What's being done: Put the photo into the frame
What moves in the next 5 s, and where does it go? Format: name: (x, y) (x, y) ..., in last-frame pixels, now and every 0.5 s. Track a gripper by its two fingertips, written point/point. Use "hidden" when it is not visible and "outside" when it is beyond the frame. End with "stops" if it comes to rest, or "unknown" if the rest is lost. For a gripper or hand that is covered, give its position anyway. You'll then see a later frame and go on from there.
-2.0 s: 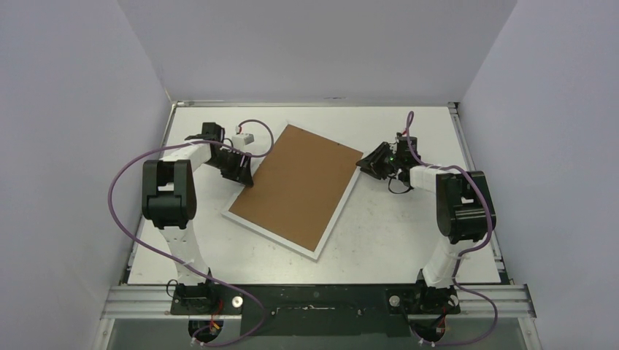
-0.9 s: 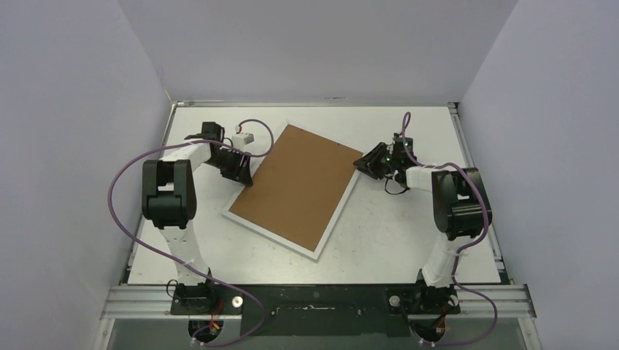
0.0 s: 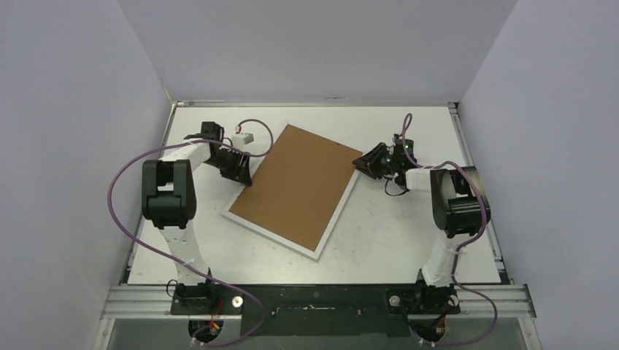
robot's left gripper: (246, 182)/(252, 184) (245, 182)/(250, 184) (244, 186)/(255, 192) (232, 147)/(248, 152) (261, 147)/(271, 148) (262, 144)/(268, 145) (263, 145)/(265, 146) (262, 145)/(264, 146) (262, 149)/(265, 150) (250, 150)/(263, 152) (247, 180)/(257, 181)
robot's right gripper: (353, 163)/(356, 167) (351, 163)/(354, 167) (347, 156)/(350, 161) (346, 156)/(349, 160) (345, 156)/(348, 160) (344, 155)/(348, 159) (344, 154)/(347, 158) (338, 150)/(341, 154) (338, 155)/(341, 159) (340, 187)/(344, 190) (337, 193)/(341, 197)

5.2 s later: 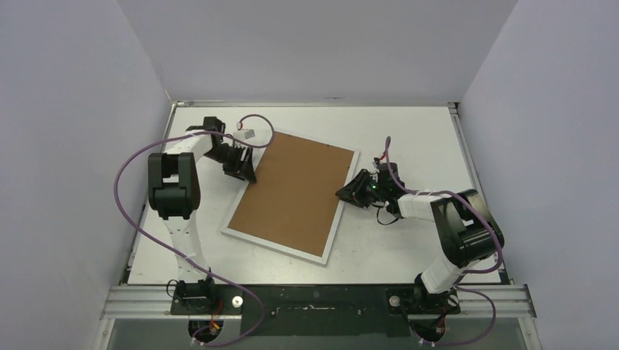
robot's left gripper: (248, 179)/(256, 181) (249, 180)/(255, 181) (249, 180)/(255, 181) (244, 180)/(254, 181) (239, 193)/(247, 195) (240, 198)/(246, 200) (240, 198)/(245, 199) (240, 198)/(245, 199) (239, 197)/(244, 199) (230, 184)/(242, 187) (213, 220)/(224, 227)
robot's right gripper: (336, 193)/(340, 197) (333, 193)/(336, 197) (330, 184)/(334, 187) (331, 211)/(336, 214) (331, 228)/(335, 231) (331, 228)/(335, 231) (328, 228)/(332, 231) (324, 229)/(328, 232) (316, 226)/(320, 228) (325, 147)/(333, 150) (336, 140)/(345, 141)

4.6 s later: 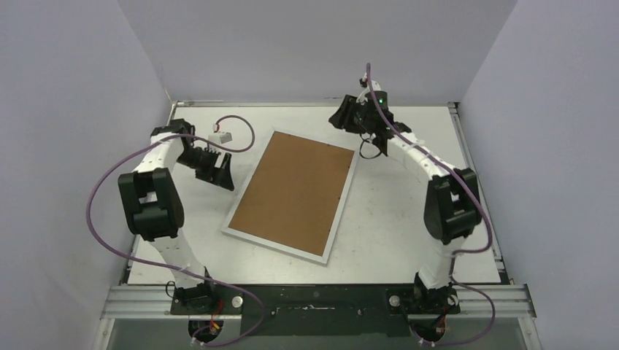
white picture frame with brown backing: (294, 192) (294, 193) (298, 194) (309, 189) (315, 186) (315, 187) (313, 191) (304, 190) (297, 188) stops
robot's left gripper: (221, 184)/(234, 189) (211, 224)/(222, 232) (213, 226)/(227, 238) (222, 161)/(239, 168) (212, 157)/(229, 162) (229, 211)/(242, 224) (226, 196)/(242, 208) (240, 143)/(258, 148) (217, 164)/(235, 165) (241, 188)/(255, 189) (242, 191)/(254, 192)
robot's right gripper: (331, 121)/(340, 123) (336, 141)/(345, 143) (344, 149)/(353, 150) (341, 205)/(350, 206) (354, 136)/(365, 138) (351, 142)/(360, 144) (361, 161)/(369, 163) (338, 205)/(347, 207) (341, 204)/(349, 207) (328, 238)/(335, 240) (322, 242)/(328, 245)

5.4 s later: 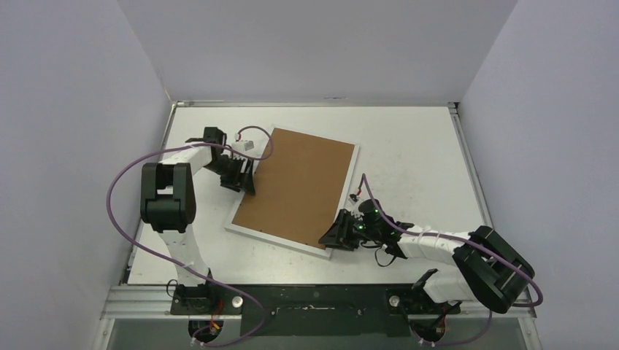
robot's left gripper: (243, 191)/(255, 193) (243, 190)/(254, 192) (242, 190)/(252, 192) (239, 162)/(254, 164) (255, 162)/(268, 162) stops
robot's right gripper: (319, 242)/(325, 244) (315, 242)/(320, 245) (318, 225)/(323, 228) (345, 190)/(350, 193) (343, 194)/(348, 197) (342, 190)/(347, 194) (339, 188)/(344, 191) (336, 188)/(340, 192) (332, 187)/(336, 190) (327, 179)/(332, 183) (326, 151)/(332, 152)

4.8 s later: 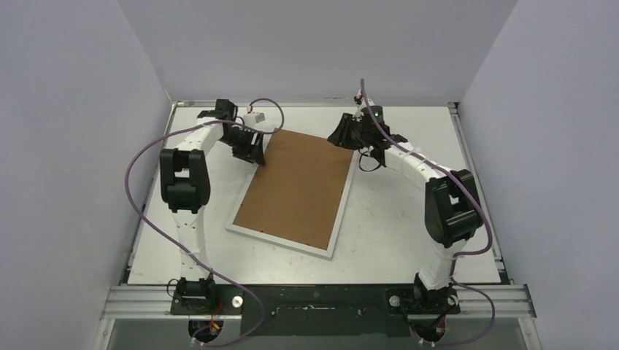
white picture frame with brown backing: (296, 188) (296, 188) (296, 188) (296, 188) (289, 203) (284, 215) (285, 213) (288, 200) stops
robot's left gripper: (255, 162)/(265, 164) (254, 160)/(265, 163) (268, 163)/(279, 169) (241, 189)/(253, 201) (219, 219)/(230, 237) (209, 217)/(221, 238) (203, 228)/(211, 250) (204, 176)/(220, 192) (222, 152)/(241, 162) (192, 190)/(210, 192) (200, 194)/(216, 197)
robot's right gripper: (328, 140)/(334, 141) (326, 162)/(332, 162) (325, 126)/(334, 127) (336, 135)/(344, 136) (354, 162)/(361, 163) (355, 168)/(362, 170) (348, 162)/(356, 164) (357, 172)/(364, 174) (358, 190)/(365, 192) (343, 171)/(349, 172) (334, 178)/(339, 179)

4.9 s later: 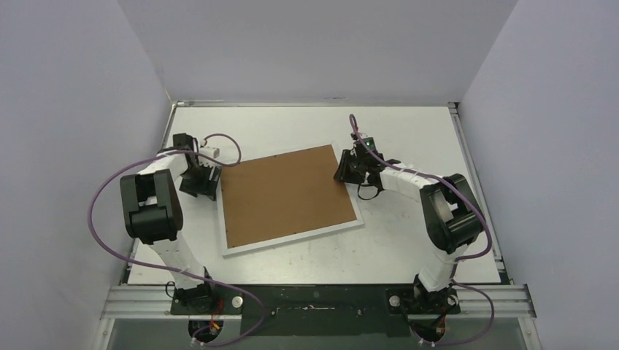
white picture frame with brown backing: (285, 195) (294, 196) stops
robot's left gripper: (198, 195)/(215, 199) (208, 189)/(224, 193) (207, 190)/(222, 193) (211, 190)/(225, 193) (211, 189)/(225, 193) (211, 188)/(225, 191) stops
robot's right gripper: (334, 177)/(340, 178) (328, 183)/(334, 183) (338, 184)/(343, 183) (337, 186)/(341, 185) (338, 187)/(342, 187) (337, 188)/(341, 188) (338, 189)/(341, 189) (337, 189)/(341, 189) (344, 199)/(348, 199) (352, 208)/(354, 207) (350, 197)/(353, 197)

